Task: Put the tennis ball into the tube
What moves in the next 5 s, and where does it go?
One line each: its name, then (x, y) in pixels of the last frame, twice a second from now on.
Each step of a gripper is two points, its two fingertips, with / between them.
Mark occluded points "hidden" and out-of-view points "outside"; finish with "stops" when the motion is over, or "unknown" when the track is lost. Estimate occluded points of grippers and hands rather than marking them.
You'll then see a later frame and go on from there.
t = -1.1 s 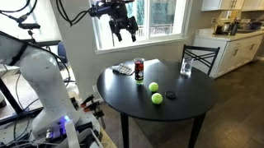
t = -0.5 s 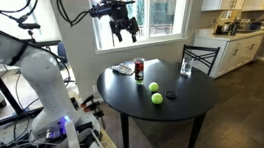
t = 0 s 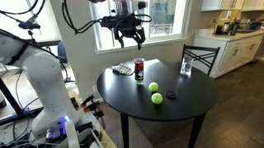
gripper: (139, 49)/(124, 47) (146, 61)/(131, 58) (156, 69)/(142, 66) (162, 71)/(148, 69) (158, 73)/(145, 72) (157, 73)/(145, 72) (158, 75)/(145, 73) (162, 79)/(149, 78) (161, 81)/(150, 82) (160, 84)/(149, 85) (160, 84)/(149, 86)

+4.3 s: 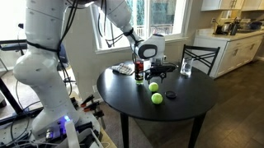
yellow tennis ball: (153, 87) (153, 87) (153, 87) (154, 85) (158, 81) (161, 77) (158, 69) (155, 60) (151, 52) (143, 53) (140, 54)
gripper: (161, 83)/(149, 84) (160, 84)/(149, 86) (159, 85)/(148, 87) (159, 86)/(148, 88) (157, 87)/(150, 88) (164, 79)/(156, 80) (164, 65)/(156, 67) (161, 57)/(153, 59) (155, 51)/(148, 54) (147, 52)/(140, 55) (140, 52)/(134, 55)

